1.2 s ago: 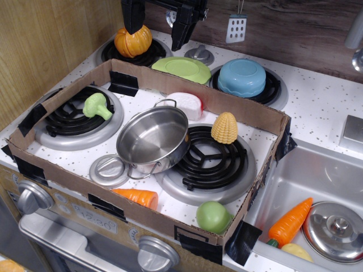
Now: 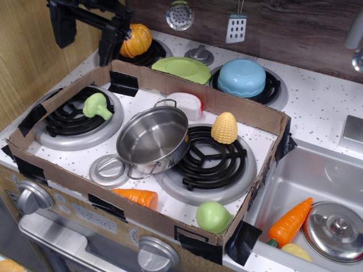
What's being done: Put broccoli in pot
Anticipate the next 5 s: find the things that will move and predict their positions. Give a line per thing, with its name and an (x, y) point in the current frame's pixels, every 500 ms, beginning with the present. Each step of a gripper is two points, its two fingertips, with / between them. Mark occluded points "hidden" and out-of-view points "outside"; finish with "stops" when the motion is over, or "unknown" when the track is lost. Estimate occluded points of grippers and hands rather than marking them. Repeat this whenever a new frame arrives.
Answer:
green toy broccoli: (97, 107) (97, 107) (97, 107) (97, 107) (97, 107) (97, 107) (101, 107) (111, 110) (116, 114) (115, 109) (109, 80)
black robot gripper: (63, 48)/(104, 66) (58, 60)/(98, 75) (62, 62)/(99, 75) (67, 77)/(102, 90) (72, 89)/(105, 101) (77, 95)/(109, 108) (82, 100)/(113, 112) (93, 108)/(122, 119) (100, 113)/(123, 122) (98, 109)/(121, 118) (91, 79)/(117, 90)

